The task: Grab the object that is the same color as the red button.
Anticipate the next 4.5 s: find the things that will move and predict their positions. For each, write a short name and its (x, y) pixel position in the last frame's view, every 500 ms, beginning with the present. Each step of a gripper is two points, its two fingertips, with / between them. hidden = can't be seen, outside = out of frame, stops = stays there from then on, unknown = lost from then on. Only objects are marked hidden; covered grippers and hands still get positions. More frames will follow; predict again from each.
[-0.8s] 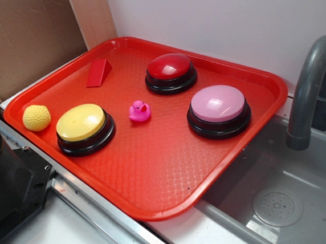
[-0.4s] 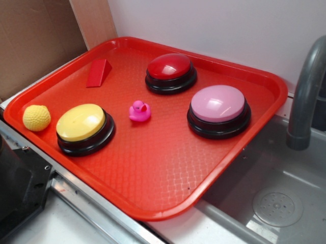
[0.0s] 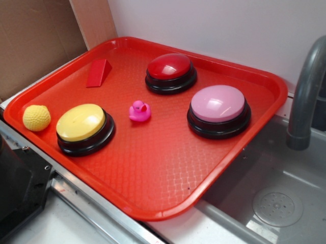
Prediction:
red triangular block: (99, 73) (99, 73) (99, 73) (99, 73) (99, 73) (99, 73) (97, 72) (95, 72) (91, 73) (88, 74)
robot's right gripper: outside outside (78, 21)/(111, 23) (74, 48)/(103, 50) (66, 56)/(95, 59) (74, 61)/(104, 64) (78, 66)/(108, 69) (78, 69)/(108, 72) (84, 77)/(107, 79) (84, 78)/(105, 81)

